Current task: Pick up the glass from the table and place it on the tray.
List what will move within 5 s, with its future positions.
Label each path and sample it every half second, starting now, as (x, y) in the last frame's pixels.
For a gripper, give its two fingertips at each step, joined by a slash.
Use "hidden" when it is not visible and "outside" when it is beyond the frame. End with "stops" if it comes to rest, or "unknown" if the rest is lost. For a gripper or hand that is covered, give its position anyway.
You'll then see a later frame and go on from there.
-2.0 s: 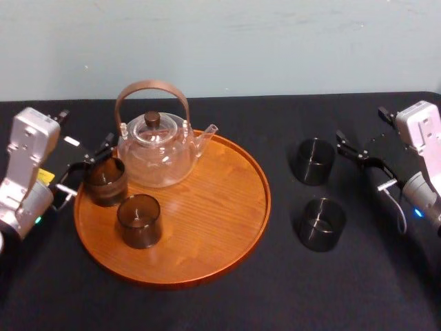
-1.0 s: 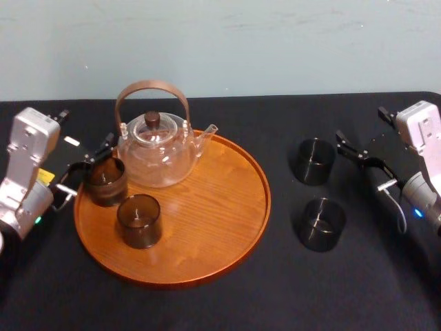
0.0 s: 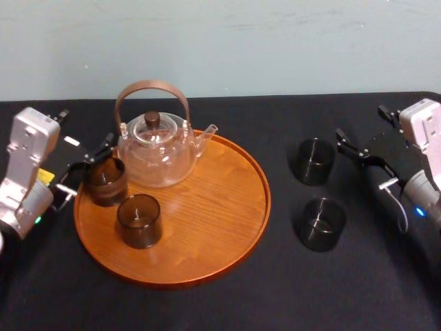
robot's right gripper: (341, 129)/(380, 109) (339, 129)/(379, 110) (342, 155)/(379, 134) (345, 201)/(375, 171) (344, 235)/(368, 200) (337, 239)/(361, 206) (326, 239)/(350, 207) (318, 235)/(341, 205) (308, 231)/(331, 201) stops

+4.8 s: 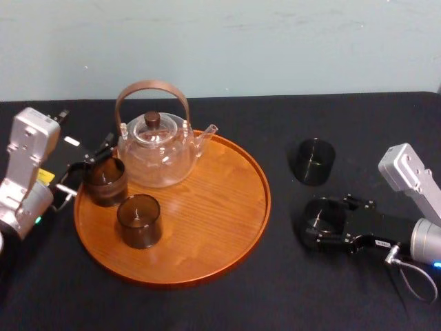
smoky glass cup: (322, 225) (324, 223) (302, 201) (276, 183) (235, 186) (214, 203) (212, 217) (210, 228) stops
robot's right gripper: (310, 229)/(330, 202) (310, 229)/(331, 202) (300, 207)/(321, 178) (260, 189)/(279, 158) (219, 195)/(236, 161) (201, 215)/(217, 181) (198, 233)/(214, 199) (198, 236)/(214, 203) (198, 238)/(215, 201) (198, 238)/(215, 201) (208, 240)/(224, 203)

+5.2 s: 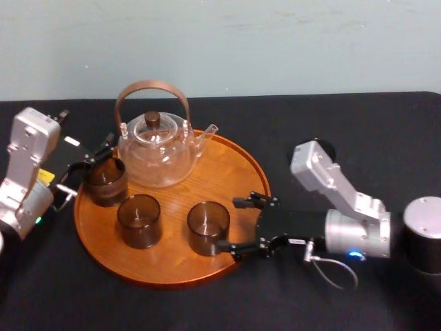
robot's right gripper: (220, 241)/(235, 203) (263, 228)/(281, 190) (315, 184)/(343, 157) (329, 173)/(360, 153) (320, 174)/(350, 157) (313, 168)/(344, 152) (306, 163)/(336, 148) (300, 159)/(331, 144) (301, 158)/(330, 144) (302, 158)/(329, 144) (300, 152)/(327, 137)

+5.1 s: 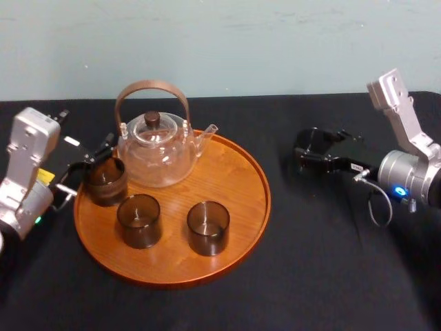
smoky glass cup: (311, 152) (280, 139) (247, 148) (235, 162) (231, 172) (231, 176) stops
robot's right gripper: (298, 149)/(325, 134) (267, 138)/(292, 118) (233, 150)/(256, 128) (219, 164)/(241, 141) (218, 175)/(240, 152) (218, 179)/(239, 157) (219, 180)/(240, 157) (218, 182)/(241, 156) (225, 181)/(248, 155) (257, 184)/(279, 156) (298, 159)/(326, 135)

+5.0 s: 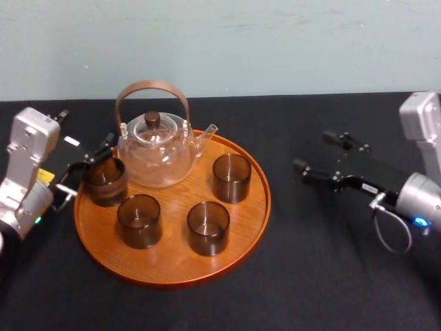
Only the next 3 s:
robot's right gripper: (298, 159)/(326, 135) (329, 145)/(365, 129) (326, 152)/(363, 139) stops

